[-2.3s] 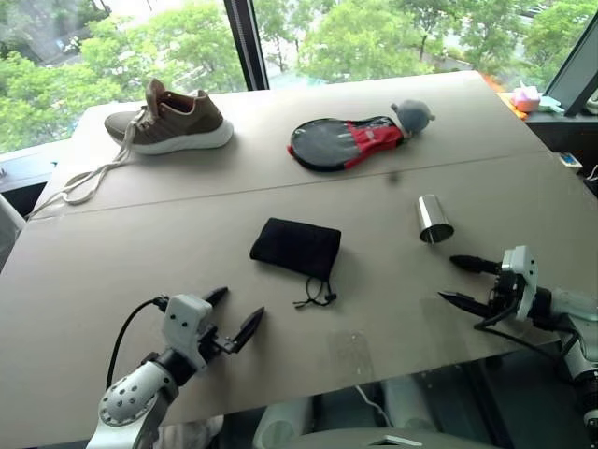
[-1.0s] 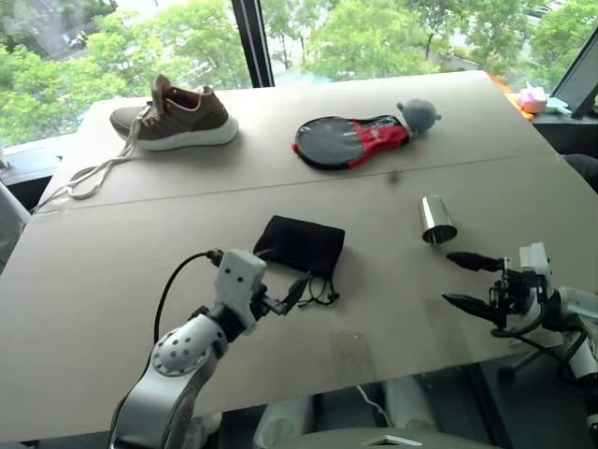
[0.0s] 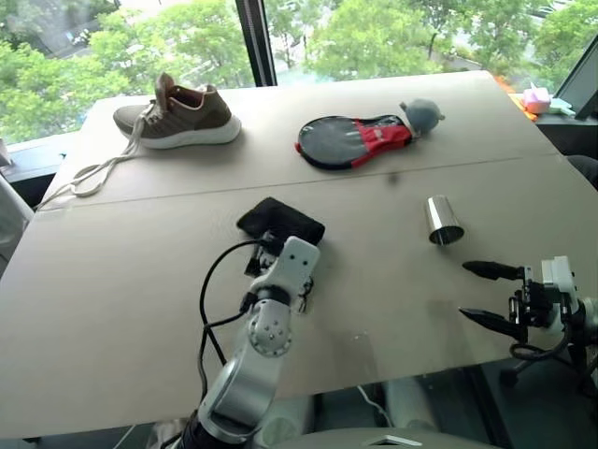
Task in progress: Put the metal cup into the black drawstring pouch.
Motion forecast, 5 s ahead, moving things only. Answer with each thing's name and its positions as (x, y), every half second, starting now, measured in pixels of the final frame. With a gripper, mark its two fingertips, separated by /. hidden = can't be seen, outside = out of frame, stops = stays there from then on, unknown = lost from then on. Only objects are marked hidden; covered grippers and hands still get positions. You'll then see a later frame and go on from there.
black drawstring pouch: (281, 225) (255, 219) (259, 215) (284, 201) (301, 191) (310, 188) (315, 188) (315, 169) (313, 181) (325, 193) (328, 197)
metal cup: (443, 221) (445, 221) (443, 220) (414, 212) (370, 211) (355, 218) (350, 206) (338, 182) hidden (358, 206) (351, 203)
left gripper: (279, 236)/(298, 245) (264, 238)/(269, 239) (264, 234)/(269, 235) (278, 215)/(283, 218) (296, 205)/(300, 208) (314, 206)/(318, 210) (340, 210)/(344, 215) (345, 208)/(349, 215) (342, 203)/(347, 210) (336, 195)/(340, 201) (339, 192)/(343, 197)
right gripper: (458, 310)/(462, 265) (452, 285)/(465, 248) (447, 245)/(467, 223) (423, 217)/(434, 205) (384, 209)/(387, 199) (367, 215)/(371, 206) (359, 208)/(363, 199) (347, 188)/(354, 180) (338, 182)/(344, 170) (356, 201)/(366, 171) (356, 205)/(368, 173)

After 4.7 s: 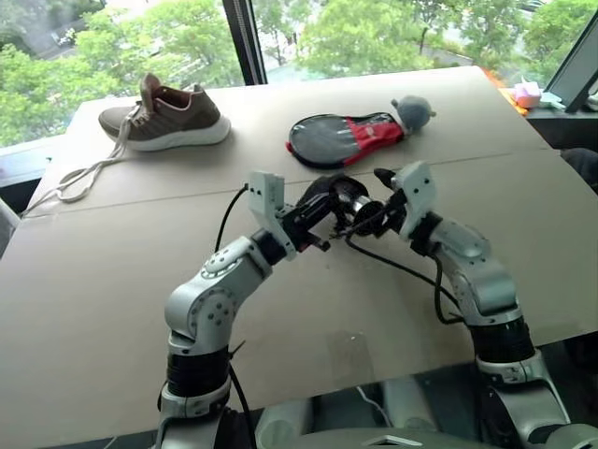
black drawstring pouch: (329, 196) (327, 197) (334, 203) (337, 207) (340, 208) (335, 210) (322, 195) (323, 203) (346, 209) (347, 211) (349, 212)
left gripper: (334, 193)/(337, 197) (342, 192)/(346, 196) (337, 191)/(341, 195) (341, 192)/(345, 197) (341, 193)/(345, 197) (340, 196)/(344, 201) (341, 198)/(345, 203) (354, 202)/(357, 207) (357, 200)/(361, 207) (356, 193)/(363, 204) (355, 188)/(364, 202)
right gripper: (363, 208)/(374, 171) (353, 204)/(364, 174) (360, 204)/(370, 175) (365, 207)/(379, 186) (367, 216)/(381, 190) (369, 206)/(372, 200) (357, 202)/(361, 196) (352, 205)/(358, 196) (353, 224)/(363, 210) (349, 249)/(361, 231) (341, 262)/(355, 243)

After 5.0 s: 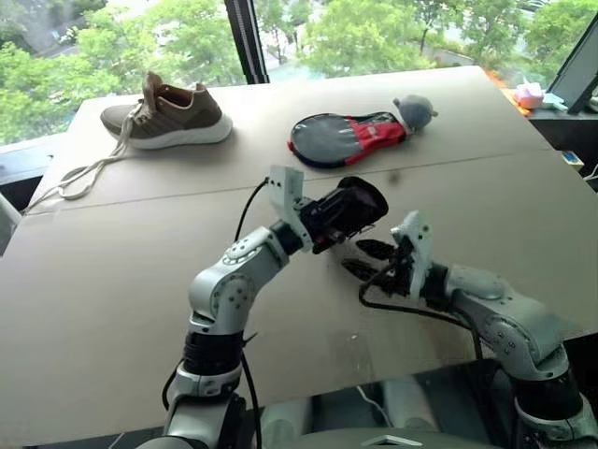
right gripper: (341, 262)/(355, 243) (335, 234)/(349, 227) (355, 223)/(364, 213) (367, 233)/(375, 225) (373, 238)/(385, 231) (370, 227)/(383, 217) (365, 223)/(378, 213) (359, 226)/(371, 215) (358, 227)/(363, 221) (374, 246)/(377, 239) (388, 238)/(392, 232)

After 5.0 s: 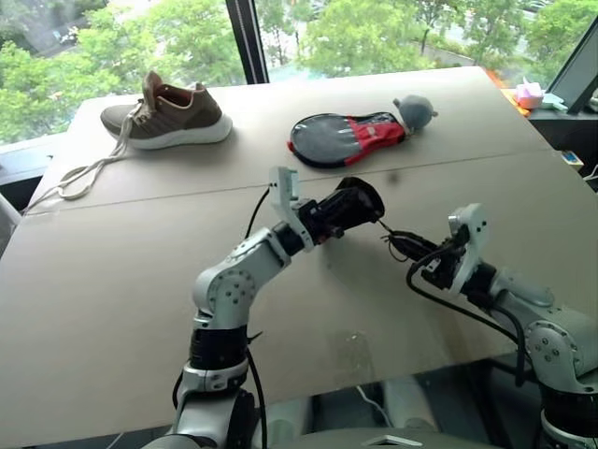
black drawstring pouch: (350, 206) (352, 209) (353, 211) (354, 211) (356, 211) (355, 211) (357, 211) (364, 207) (387, 193) (391, 183) (394, 172)
left gripper: (356, 188)/(363, 200) (359, 191)/(367, 203) (360, 194)/(368, 206) (361, 194)/(368, 206) (362, 194)/(369, 206) (362, 194)/(369, 206) (364, 195)/(371, 207) (367, 194)/(375, 203) (362, 178)/(375, 181) (366, 130)/(381, 137) (371, 82)/(387, 92)
right gripper: (388, 238)/(392, 232) (378, 251)/(381, 244) (370, 254)/(379, 245) (370, 246)/(380, 235) (365, 242)/(375, 229) (362, 236)/(374, 225) (378, 226)/(383, 223) (427, 184)/(432, 178) (452, 78)/(458, 71) (419, 50)/(424, 41) (385, 22)/(390, 11)

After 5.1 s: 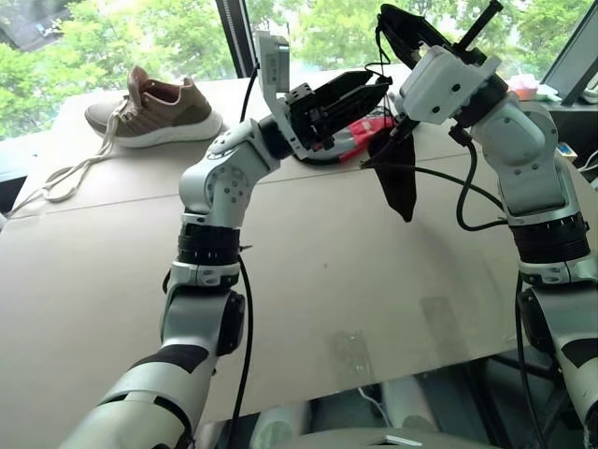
black drawstring pouch: (394, 170) (385, 168) (373, 164) (356, 154) (359, 168) (354, 177) (355, 175) (360, 180) (358, 181) (363, 181) (366, 164)
left gripper: (372, 72)/(389, 83) (372, 72)/(388, 83) (373, 72)/(386, 80) (377, 102)/(383, 106) (374, 143)/(378, 149) (369, 159)/(372, 166) (368, 157)/(372, 164) (374, 166)/(377, 173) (375, 167)/(377, 174) (376, 160)/(378, 167) (382, 142)/(388, 154)
right gripper: (378, 16)/(383, 5) (378, 16)/(383, 5) (377, 17)/(381, 5) outside outside outside (373, 160)/(395, 138) (363, 180)/(375, 161) (372, 162)/(379, 155) (439, 21)/(446, 16) (445, 0)/(452, 0)

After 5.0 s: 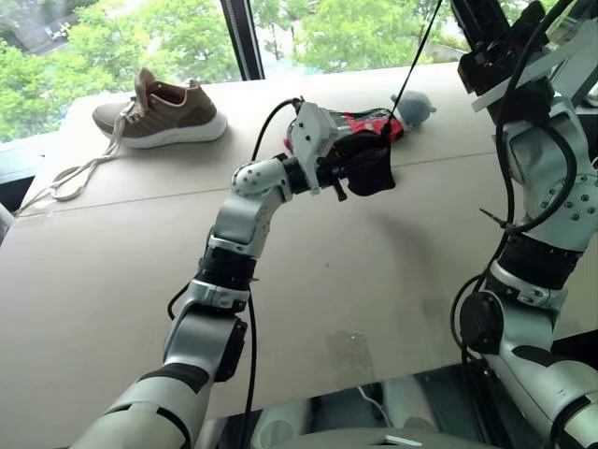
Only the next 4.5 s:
black drawstring pouch: (366, 164) (381, 146) (376, 157) (370, 170) (365, 180) (366, 183) (365, 190) (343, 204) (329, 213) (308, 224)
left gripper: (382, 142)/(388, 154) (374, 129)/(390, 160) (374, 129)/(390, 153) (378, 127)/(392, 146) (381, 127)/(393, 141) (383, 134)/(391, 143) (379, 145)/(385, 154) (350, 165)/(357, 179) (315, 215)/(333, 245) (258, 250)/(281, 272)
right gripper: (445, 0)/(452, 0) outside outside outside (404, 0)/(412, 0) (405, 0)/(413, 0) outside (420, 88)/(429, 82) (424, 207)/(440, 200) (432, 238)/(446, 227)

